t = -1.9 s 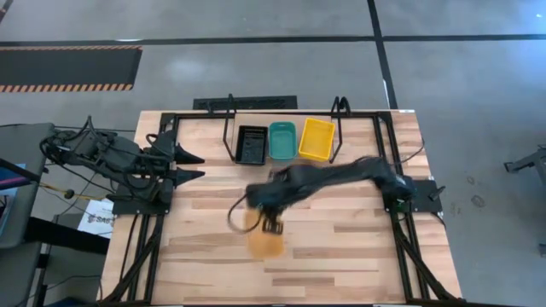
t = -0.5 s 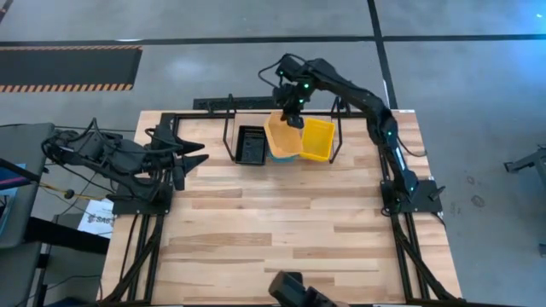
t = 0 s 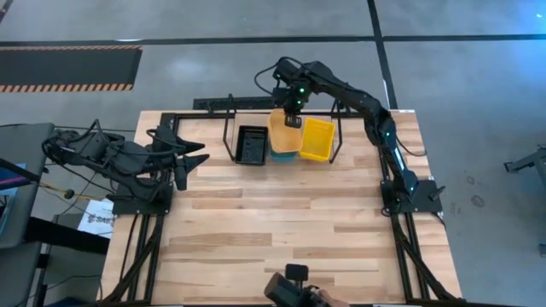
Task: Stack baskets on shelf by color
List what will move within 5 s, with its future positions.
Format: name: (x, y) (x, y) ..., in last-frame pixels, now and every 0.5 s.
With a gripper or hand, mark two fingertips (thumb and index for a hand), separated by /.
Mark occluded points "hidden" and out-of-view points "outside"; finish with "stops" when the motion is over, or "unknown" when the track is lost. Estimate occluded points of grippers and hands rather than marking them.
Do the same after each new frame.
robot's right gripper: (285, 115)/(285, 115) (289, 123)/(289, 123) (288, 124)/(288, 124) (295, 124)/(295, 124) (291, 125)/(292, 122) (285, 123)/(285, 116) (289, 110)/(290, 101) (280, 122)/(280, 122) (276, 131)/(276, 131) (281, 129)/(281, 129) (276, 132)/(276, 132)

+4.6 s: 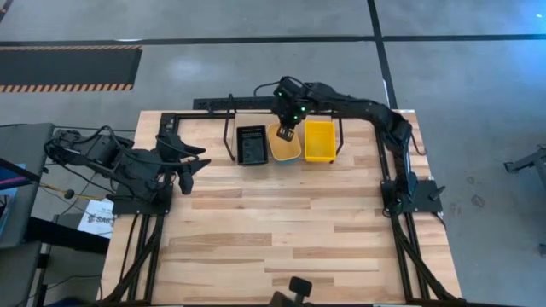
robot's right gripper: (280, 126)/(280, 126) (276, 133)/(276, 133) (279, 130)/(279, 130) (283, 122)/(283, 122) (281, 122)/(281, 122) (309, 123)/(309, 123) (314, 133)/(314, 133) (301, 128)/(301, 128) (305, 123)/(305, 123) (308, 127)/(308, 127) (316, 136)/(316, 136)

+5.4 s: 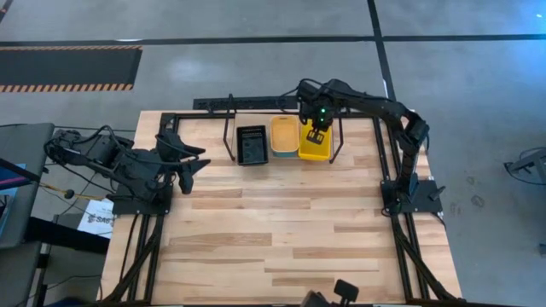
robot's left gripper: (206, 151)/(211, 160) (206, 151)/(211, 161) (206, 151)/(211, 161) (206, 151)/(211, 161) (206, 151)/(211, 160) (206, 150)/(210, 159) (205, 148)/(210, 157) (205, 148)/(210, 157) (199, 132)/(207, 140) (234, 129)/(239, 138) (256, 132)/(256, 132)
robot's right gripper: (319, 130)/(319, 130) (318, 123)/(318, 123) (322, 130)/(322, 130) (318, 128)/(318, 128) (320, 131)/(320, 131) (321, 125)/(321, 125) (314, 125)/(314, 125) (270, 126)/(270, 126) (257, 139)/(257, 139) (286, 121)/(286, 121) (307, 123)/(307, 123)

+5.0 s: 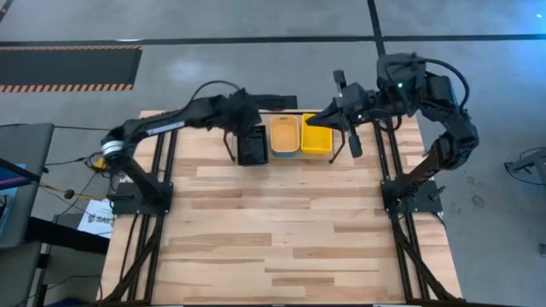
robot's left gripper: (256, 132)/(256, 132) (251, 140)/(251, 140) (250, 131)/(250, 131) (250, 133)/(250, 133) (250, 123)/(250, 123) (255, 117)/(255, 117) (258, 115)/(258, 115) (250, 121)/(250, 121) (234, 123)/(234, 123) (246, 127)/(246, 127) (244, 132)/(244, 132)

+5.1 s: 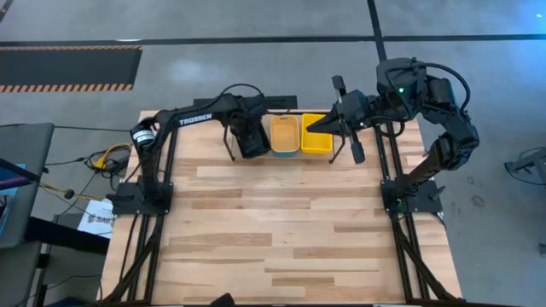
hand on the left: outside outside outside outside outside outside (219, 304)/(215, 296) (224, 305)/(220, 298) (232, 304)/(229, 296) (224, 301)/(226, 293) (212, 297)/(218, 288)
robot's left gripper: (244, 135)/(244, 135) (240, 142)/(240, 142) (249, 137)/(249, 137) (251, 121)/(251, 121) (246, 119)/(248, 122) (242, 115)/(245, 124) (246, 120)/(249, 128) (247, 124)/(248, 128) (257, 121)/(257, 121) (258, 118)/(258, 118) (254, 115)/(254, 115)

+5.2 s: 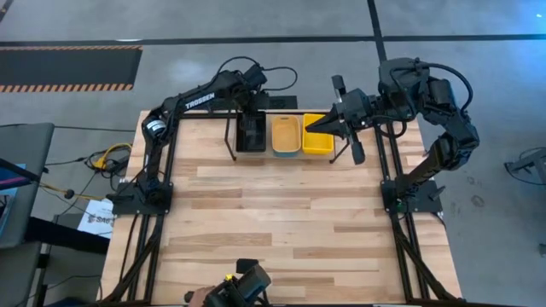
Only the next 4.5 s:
robot's left gripper: (257, 115)/(257, 115) (257, 119)/(257, 119) (259, 118)/(259, 119) (261, 116)/(261, 122) (260, 103)/(261, 109) (227, 119)/(227, 121) (195, 137)/(196, 137) (218, 167)/(218, 167) (205, 155)/(205, 156) (203, 159)/(203, 159)
robot's right gripper: (307, 131)/(307, 131) (306, 129)/(306, 129) (306, 129)/(306, 128) (306, 128)/(306, 128) (320, 109)/(320, 109) (361, 119)/(361, 119) (361, 138)/(361, 138) (344, 159)/(344, 159) (358, 149)/(358, 149) (357, 157)/(357, 157)

